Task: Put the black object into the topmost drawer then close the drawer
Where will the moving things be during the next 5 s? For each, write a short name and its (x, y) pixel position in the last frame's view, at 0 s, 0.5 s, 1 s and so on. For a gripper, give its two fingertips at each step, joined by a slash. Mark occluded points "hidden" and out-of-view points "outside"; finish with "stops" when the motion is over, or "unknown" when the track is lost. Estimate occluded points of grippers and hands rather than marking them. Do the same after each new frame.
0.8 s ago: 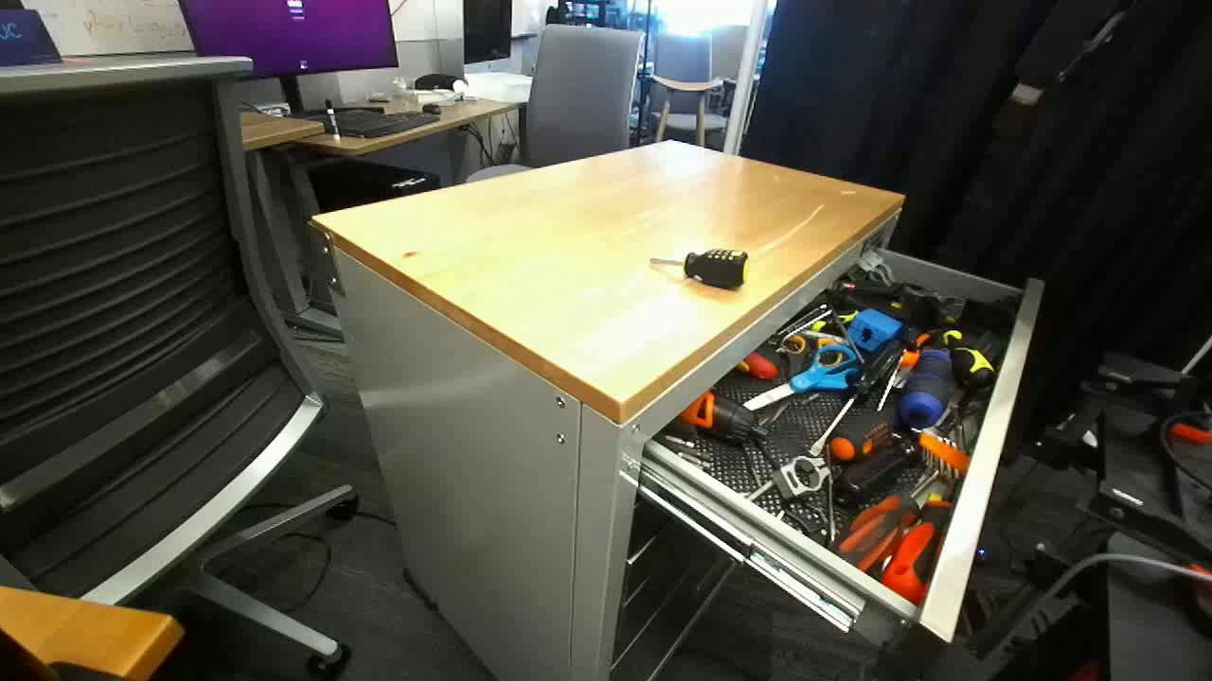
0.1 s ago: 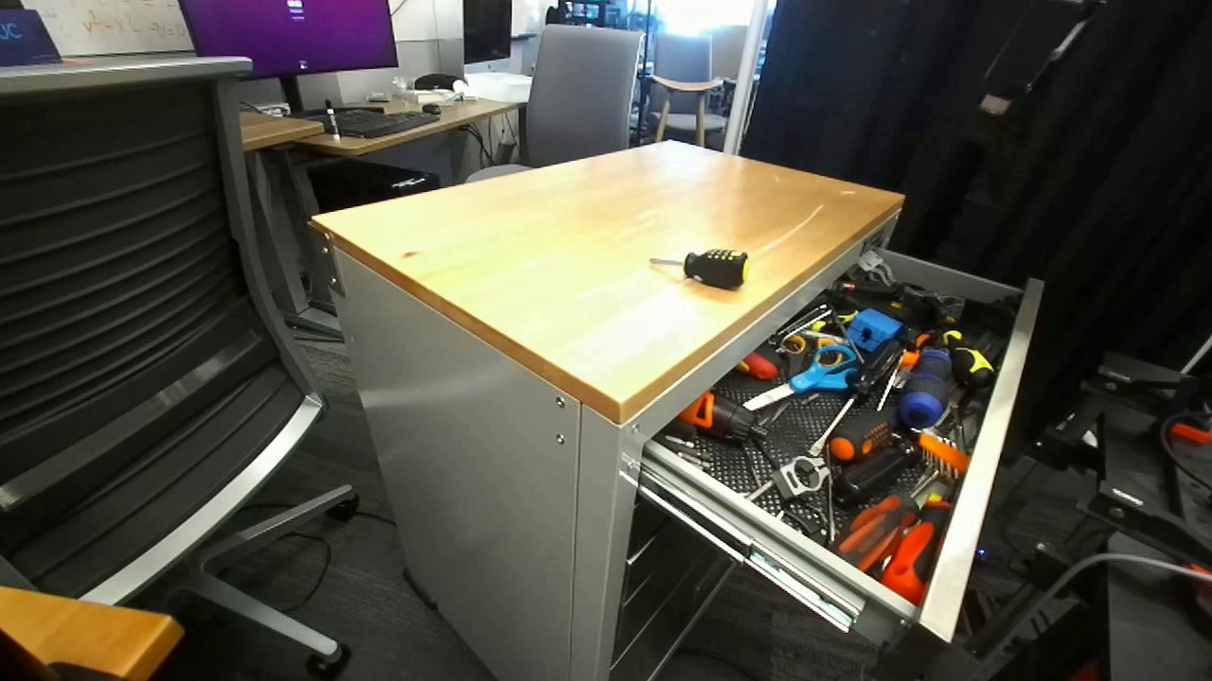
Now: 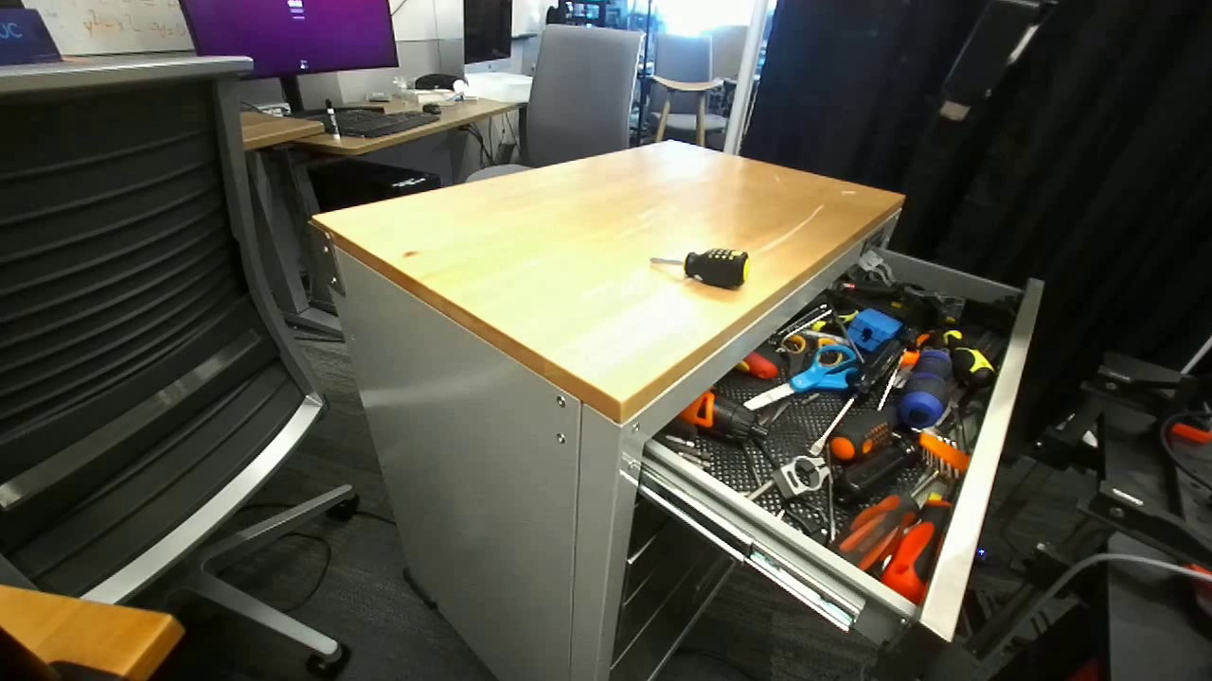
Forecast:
black and yellow stubby screwdriver: (710, 269) (710, 269) (710, 269) (737, 278) (820, 321) (856, 406) (861, 438) (863, 439) (864, 439) (864, 439) (817, 416)
metal tool drawer: (852, 420) (852, 420) (852, 420) (852, 420) (852, 420) (852, 420) (852, 420) (852, 420) (852, 420) (852, 420) (810, 404)
gripper: (964, 114)/(938, 145) (799, 186)/(779, 225) (700, 244)/(681, 277) (706, 266)/(700, 277) (776, 306)/(774, 317) (860, 349)/(865, 382) (981, 387)/(1004, 446) (1052, 426)/(1072, 495) (1028, 414)/(1037, 486) (1045, 459)/(1049, 510) (972, 455)/(972, 461)

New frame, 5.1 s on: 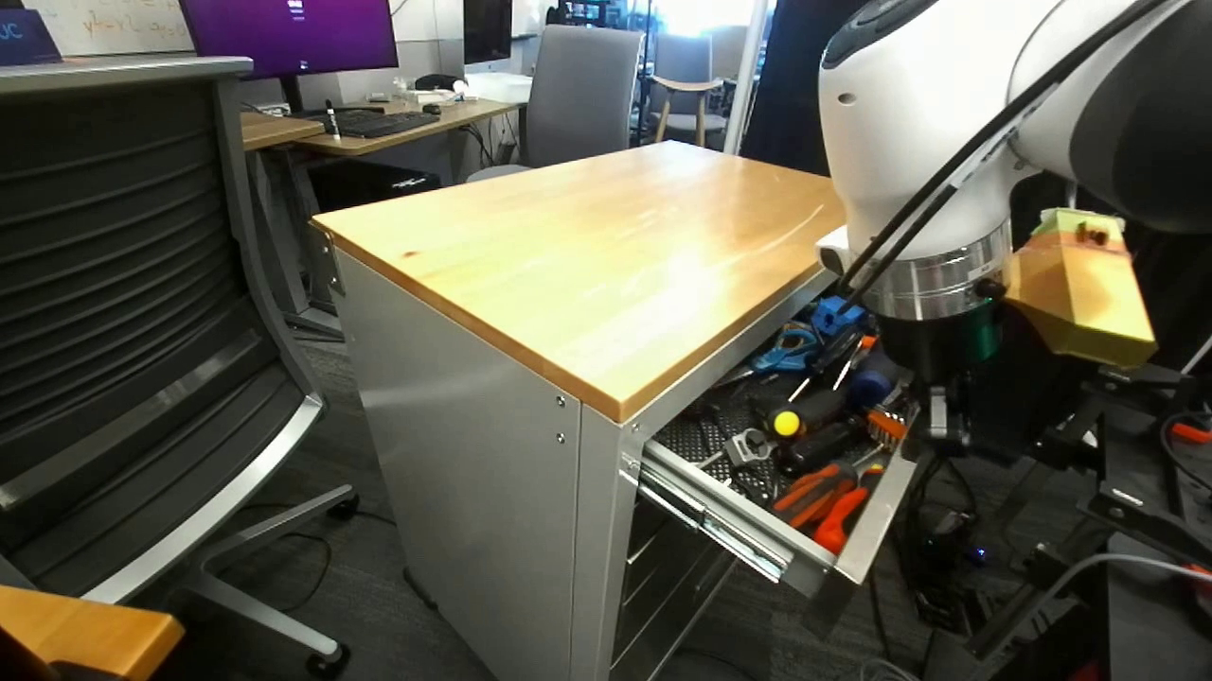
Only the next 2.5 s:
metal tool drawer: (803, 401) (730, 376) (710, 369) (695, 363) stops
gripper: (955, 448)/(955, 452) (825, 410)/(824, 413) (754, 401)/(753, 405) (740, 393)/(732, 417) (783, 274)/(762, 342) (861, 87)/(843, 164)

